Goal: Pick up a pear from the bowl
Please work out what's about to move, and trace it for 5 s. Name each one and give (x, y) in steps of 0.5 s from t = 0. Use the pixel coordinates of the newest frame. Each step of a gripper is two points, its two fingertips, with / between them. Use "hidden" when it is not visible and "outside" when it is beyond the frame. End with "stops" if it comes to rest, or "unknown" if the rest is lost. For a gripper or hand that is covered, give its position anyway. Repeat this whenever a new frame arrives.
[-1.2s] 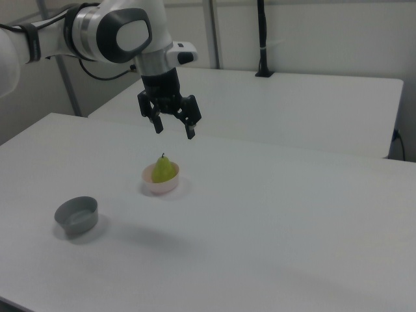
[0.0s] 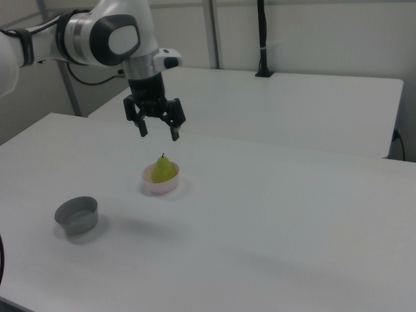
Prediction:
green pear: (163, 171) (163, 171) (163, 171) (163, 171) (163, 172) (165, 161) (168, 144) (174, 136) (190, 160) (206, 185) (210, 195)
gripper: (176, 139)/(147, 136) (157, 130)/(131, 128) (164, 150)/(139, 148) (172, 162)/(147, 161) (174, 172)/(151, 172) (173, 172)/(155, 172) (169, 135)/(151, 136) (191, 137)/(172, 136) (218, 158)/(198, 157) (218, 189)/(198, 188) (222, 195)/(200, 195)

